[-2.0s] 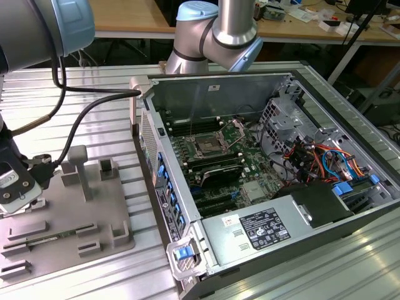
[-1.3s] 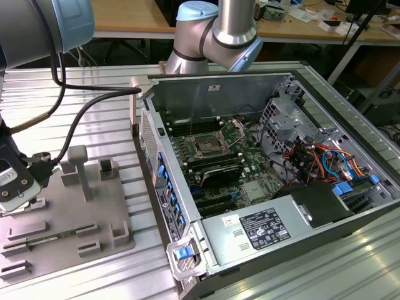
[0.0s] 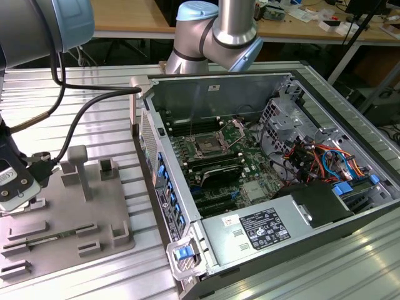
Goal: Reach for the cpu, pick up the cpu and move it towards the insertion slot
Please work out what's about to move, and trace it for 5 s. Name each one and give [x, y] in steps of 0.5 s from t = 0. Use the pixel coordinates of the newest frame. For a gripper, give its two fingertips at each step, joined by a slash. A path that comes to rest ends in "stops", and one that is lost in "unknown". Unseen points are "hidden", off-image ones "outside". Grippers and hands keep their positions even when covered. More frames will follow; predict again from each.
silver square CPU: [13, 199] [12, 198] [10, 196] [9, 195] [9, 194] [8, 194] [5, 191] [4, 188] [3, 187] [1, 185] [0, 184]
gripper: [34, 200]/[2, 208] [33, 199]/[1, 206] [32, 198]/outside [32, 196]/outside [31, 196]/outside [30, 195]/outside [29, 193]/outside [27, 190]/outside [26, 189]/outside [25, 187]/outside [24, 187]/outside

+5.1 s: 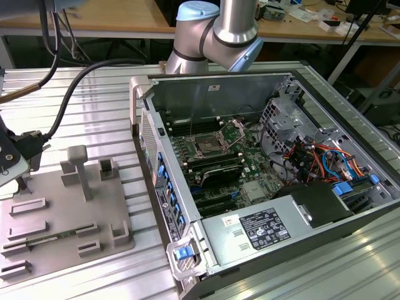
silver square CPU: [0, 184] [0, 184] [0, 183] [0, 180] [0, 177] [0, 174] [0, 171] [0, 168] [0, 165] [0, 163] [0, 160]
gripper: [24, 187]/outside [24, 187]/outside [24, 186]/outside [22, 184]/outside [20, 180]/outside [18, 178]/outside [16, 174]/outside [14, 171]/outside [12, 168]/outside [10, 166]/outside [9, 163]/outside

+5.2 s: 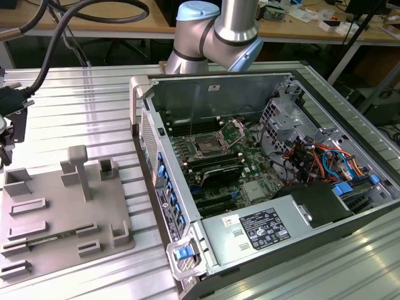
gripper: [8, 162]/outside [6, 159]/outside [3, 155]/outside [1, 152]/outside outside stops

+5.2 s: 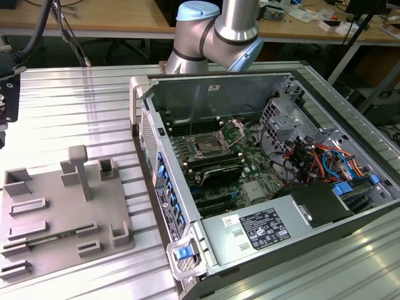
gripper: [1, 146]/outside [2, 145]/outside [4, 145]/outside [8, 145]/outside [11, 144]/outside [14, 144]/outside [16, 144]/outside [17, 143]/outside [18, 143]/outside stops

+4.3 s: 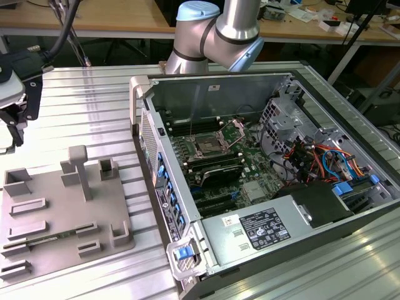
silver square CPU: [0, 140] [2, 140] [3, 139] [5, 139] [9, 139] [14, 138] [20, 138] [26, 137] [33, 136] [41, 136] [49, 135]
gripper: [19, 143]/outside [20, 143]/outside [24, 142]/outside [29, 142]/outside [34, 141]/outside [38, 140]/outside [46, 139]/[4, 145] [51, 139]/[11, 144] [58, 138]/[18, 143] [62, 137]/[23, 142] [69, 136]/[31, 141]

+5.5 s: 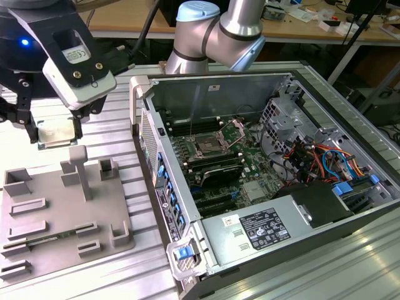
silver square CPU: [56, 134] [66, 132] [75, 130] [82, 129] [84, 128] [86, 127] [93, 126] [103, 125] [113, 124] [123, 123] [123, 123]
gripper: [76, 135]/[38, 140] [85, 134]/[48, 139] [96, 132]/[60, 137] [102, 131]/[67, 136] [105, 131]/[70, 136] [105, 129]/[70, 134] [112, 128]/[77, 132] [127, 126]/[94, 130] [136, 124]/[104, 129] stops

